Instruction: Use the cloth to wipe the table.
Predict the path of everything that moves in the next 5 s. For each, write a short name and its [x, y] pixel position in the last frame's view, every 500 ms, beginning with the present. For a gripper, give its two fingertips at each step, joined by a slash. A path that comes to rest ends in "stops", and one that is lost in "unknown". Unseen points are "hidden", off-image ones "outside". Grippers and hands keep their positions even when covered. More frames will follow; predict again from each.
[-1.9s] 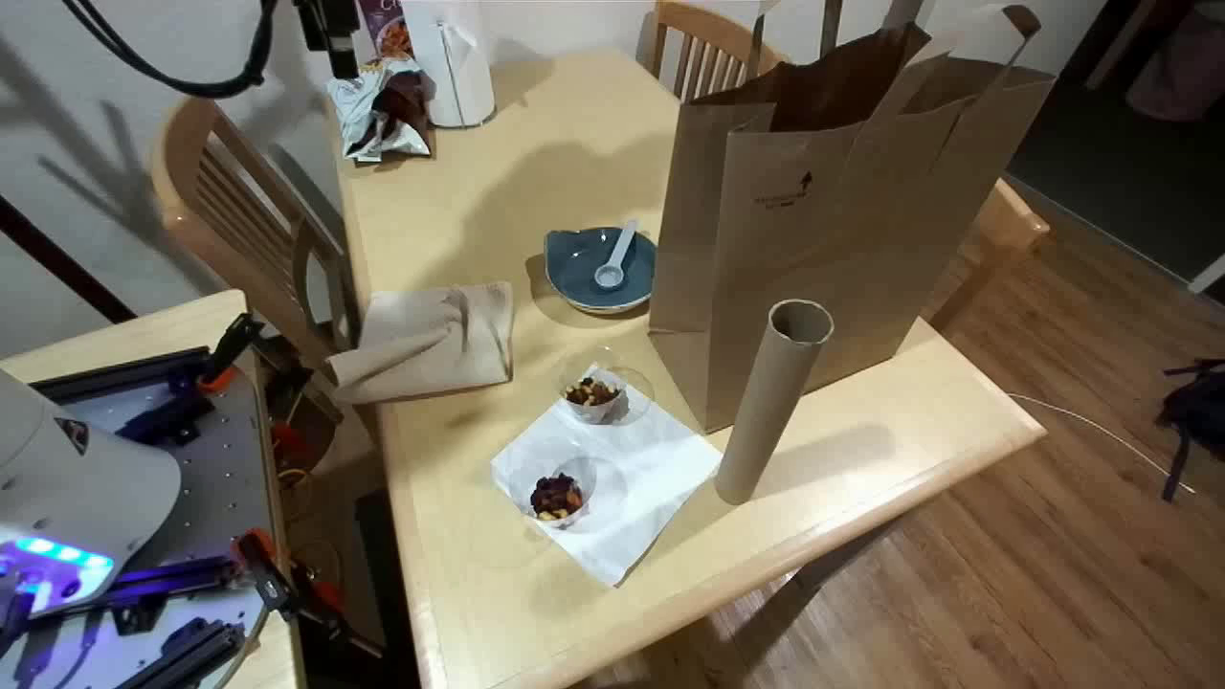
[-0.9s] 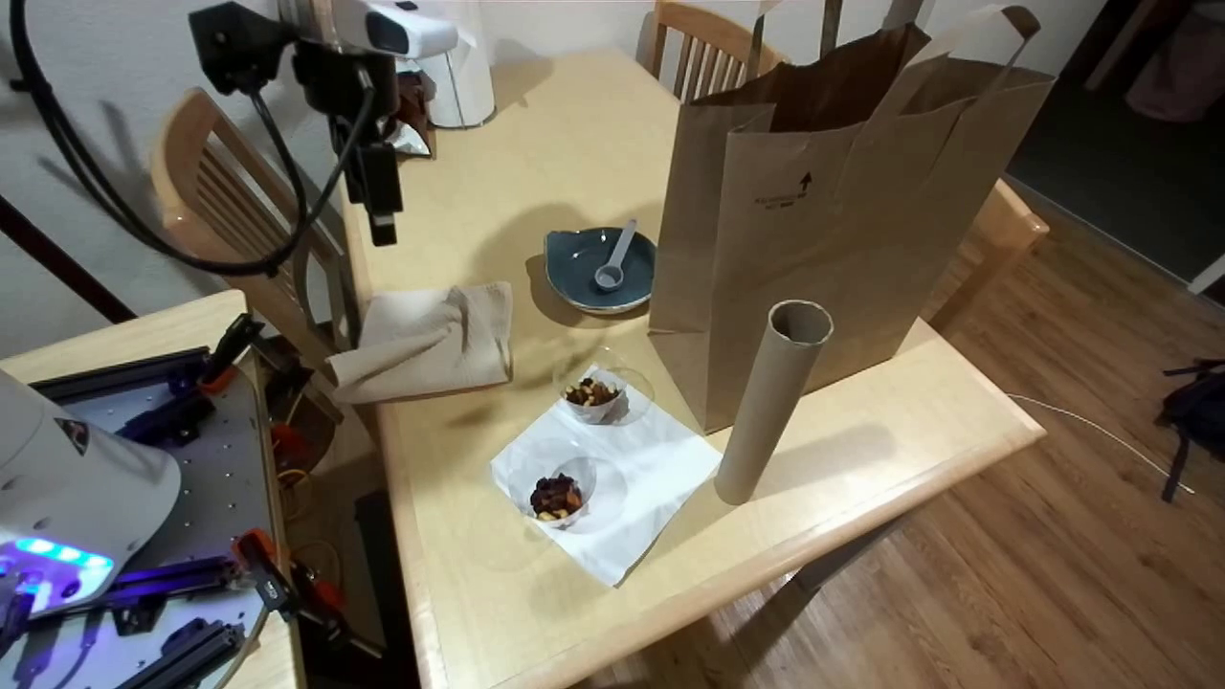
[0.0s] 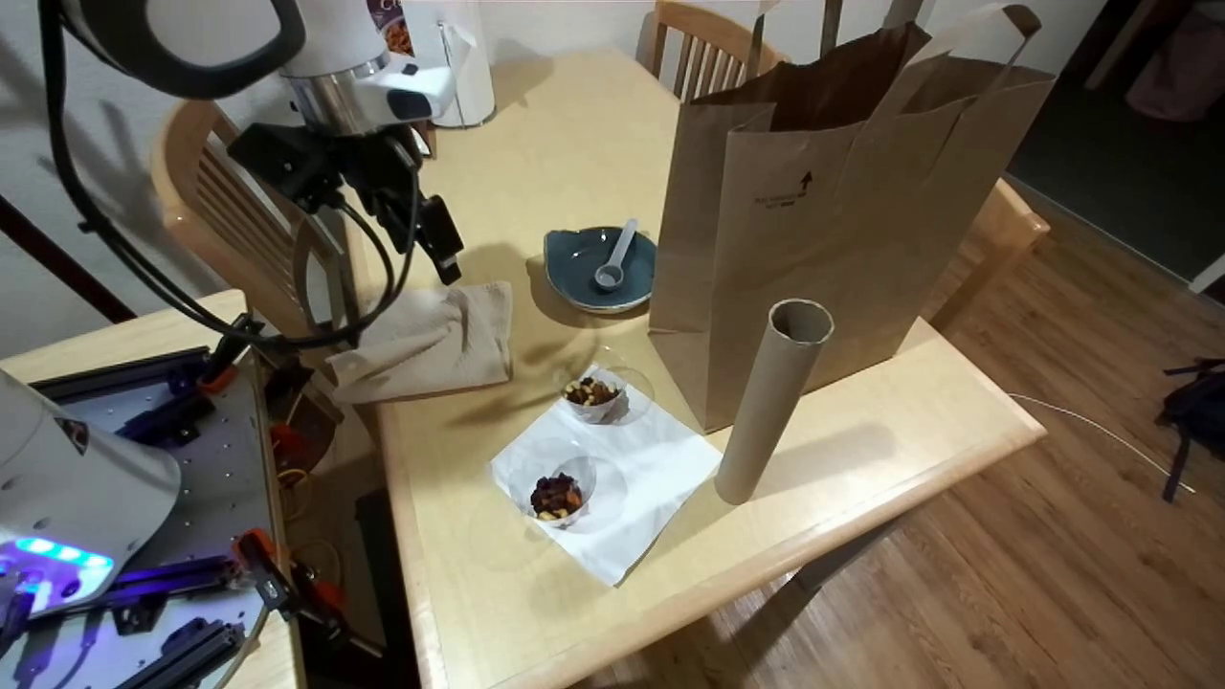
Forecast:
gripper: [450, 279]/[409, 252] [472, 270]/[426, 250] [458, 284]/[412, 259] [421, 287]/[373, 254] [432, 303]/[403, 273] [422, 305]/[396, 275] [380, 305]/[348, 261] [334, 308]/[305, 257] [318, 307]/[291, 255] [391, 289]/[364, 249] [324, 246]/[315, 215]

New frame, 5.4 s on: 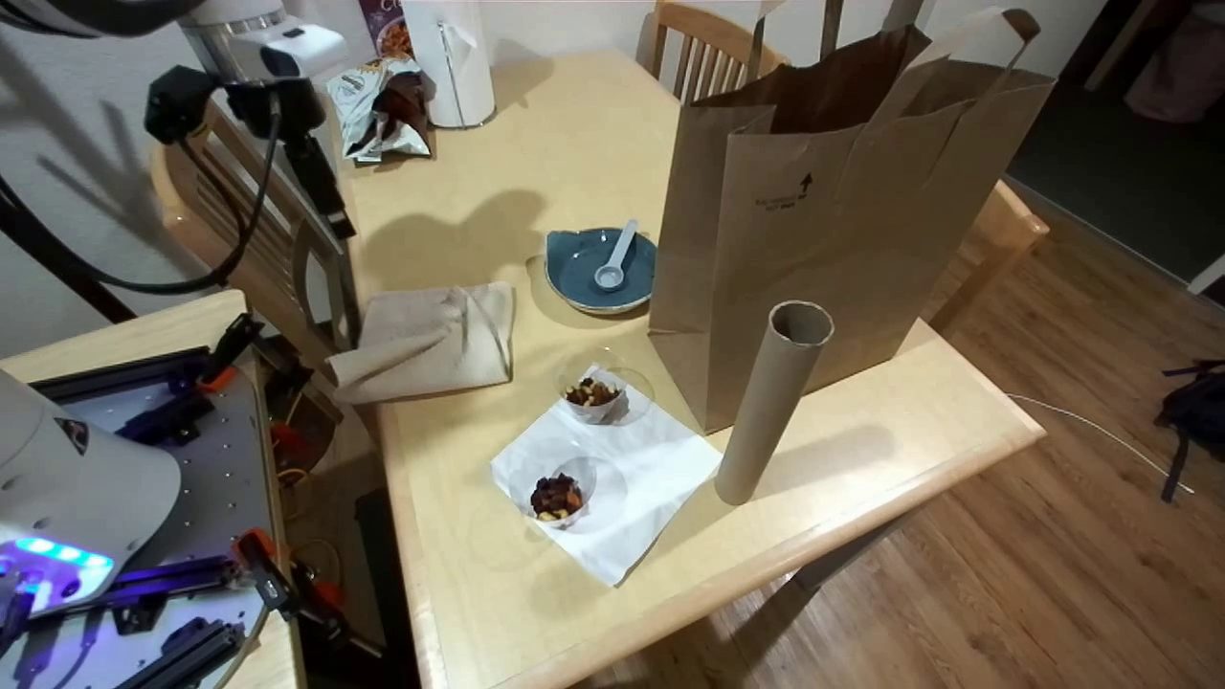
beige cloth: [427, 343] [427, 343] [427, 343] [431, 344] [428, 333] [411, 291] [404, 277] [404, 281] [422, 271] [455, 248] [529, 233]
gripper: [346, 235]/[334, 206] [437, 258]/[422, 228] [475, 358]/[465, 311] [494, 370]/[489, 339] [500, 346]/[497, 336] [464, 270]/[459, 264] [494, 212]/[487, 208] [490, 262]/[484, 256] [463, 279]/[457, 273] [510, 225]/[503, 220] [585, 225]/[577, 221]

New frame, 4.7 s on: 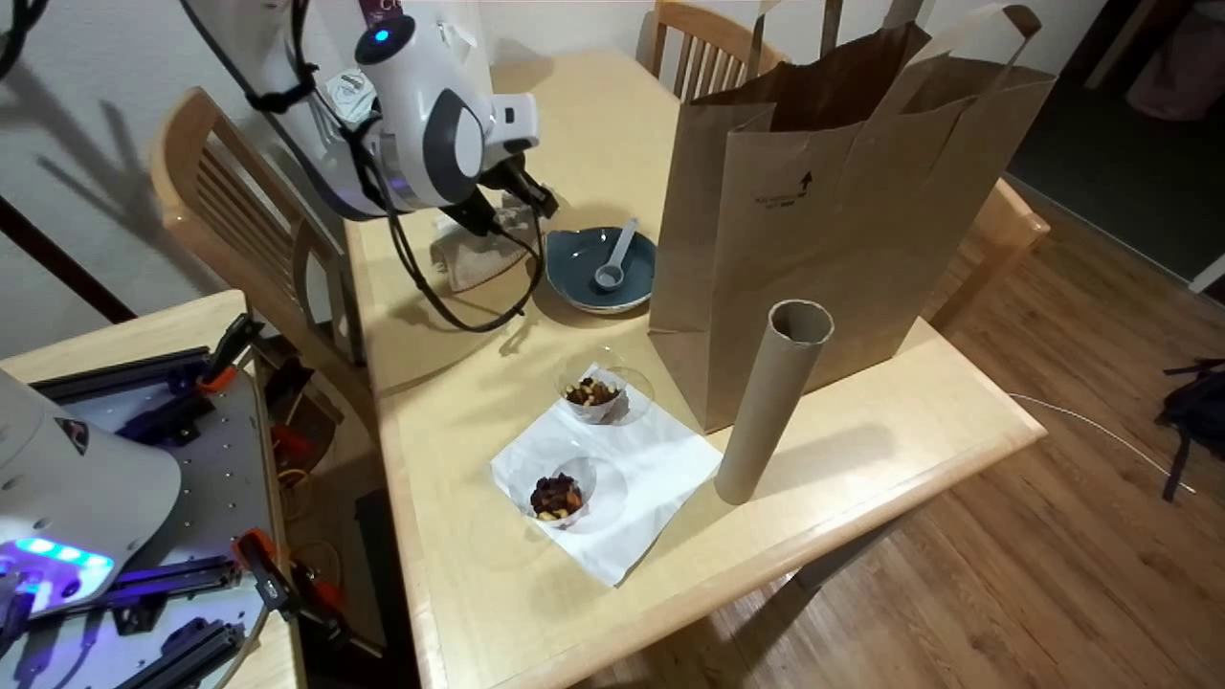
beige cloth: [488, 241] [554, 228] [595, 218] [573, 227] [521, 237] [495, 250] [480, 293] [479, 306] [473, 308] [460, 247] [478, 249]
blue bowl: [601, 270] [616, 267] [662, 258] stops
gripper: [545, 213]/[538, 208] [618, 220]/[610, 217] [644, 199]/[635, 197] [621, 202]/[612, 199] [569, 217]/[561, 212] [549, 237]/[542, 231] [541, 297]/[536, 291] [547, 340]/[544, 333] [538, 299]/[533, 293] [512, 218]/[506, 213] [539, 243]/[533, 237]

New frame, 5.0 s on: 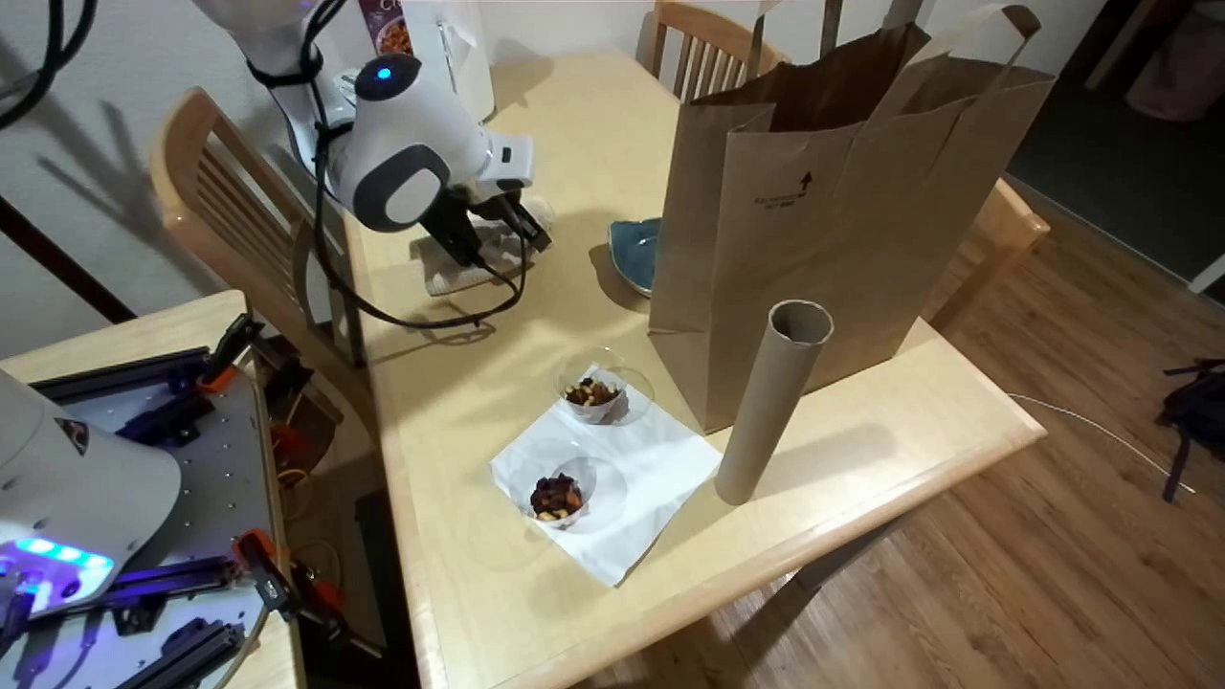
beige cloth: [478, 249] [516, 272] [512, 277] [500, 272] [467, 265] [420, 262] stops
gripper: [539, 243]/[533, 237] [584, 267]/[578, 260] [567, 281]/[555, 265] [554, 263]/[529, 231] [501, 261]/[475, 228] [460, 240]/[434, 206] [463, 242]/[436, 209] [450, 192]/[419, 165] [446, 200]/[415, 173] [408, 232]/[386, 204] [415, 216]/[395, 196]

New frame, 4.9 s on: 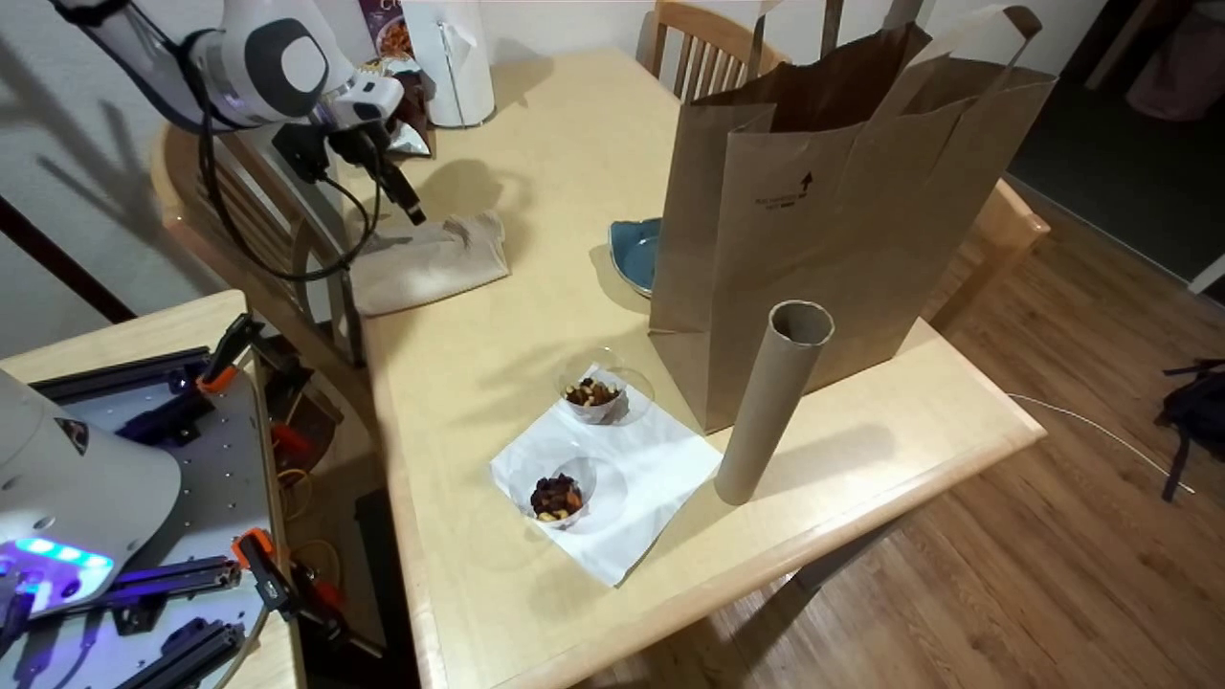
gripper: [419, 221]/[398, 201] [400, 238]/[387, 217] [398, 264]/[395, 244] [402, 255]/[397, 236] [401, 251]/[401, 235] [401, 258]/[404, 242] [409, 267]/[411, 250] [411, 260]/[411, 243] [407, 243]/[405, 227] [415, 256]/[415, 238] [423, 267]/[423, 255]

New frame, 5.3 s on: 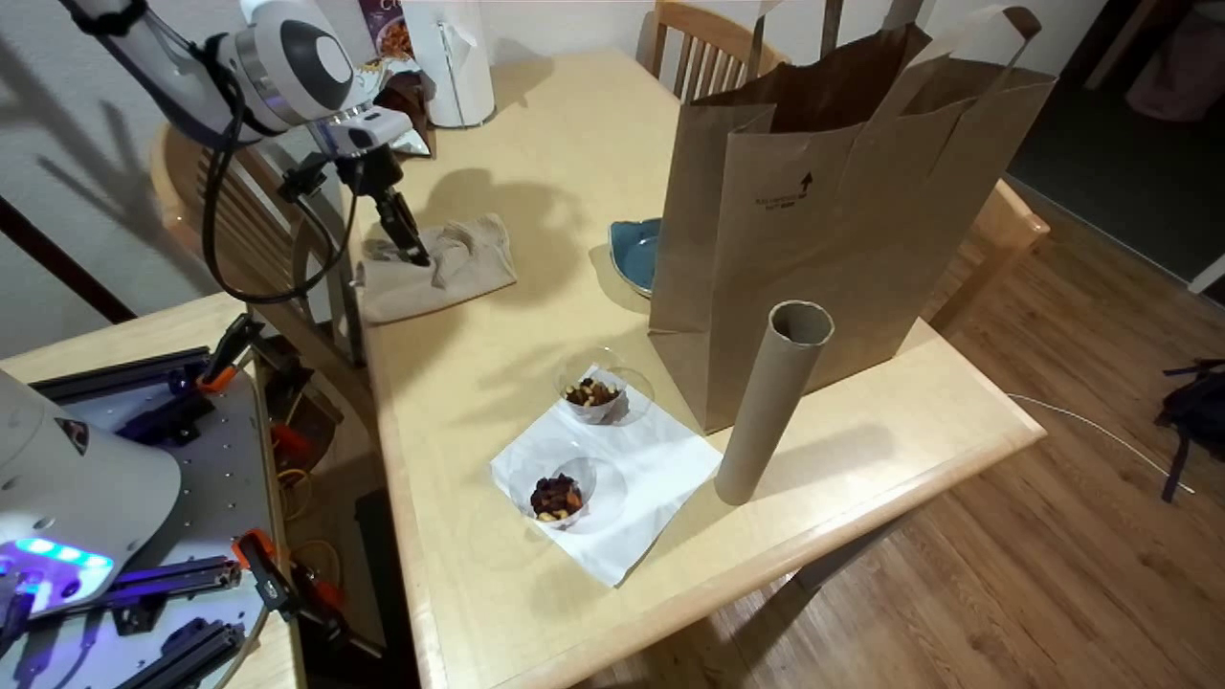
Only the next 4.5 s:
beige cloth: [436, 270] [441, 257] [446, 239] [456, 208] [447, 204] [430, 213] [437, 208] [455, 184] [471, 195] [472, 201]
gripper: [424, 265]/[424, 259] [426, 249]/[426, 248] [429, 211]/[428, 209] [448, 155]/[448, 152] [442, 171]/[442, 169] [404, 174]/[404, 172] [412, 165]/[412, 163] [448, 124]/[449, 122] [459, 131]/[460, 128] [458, 132]/[459, 129]

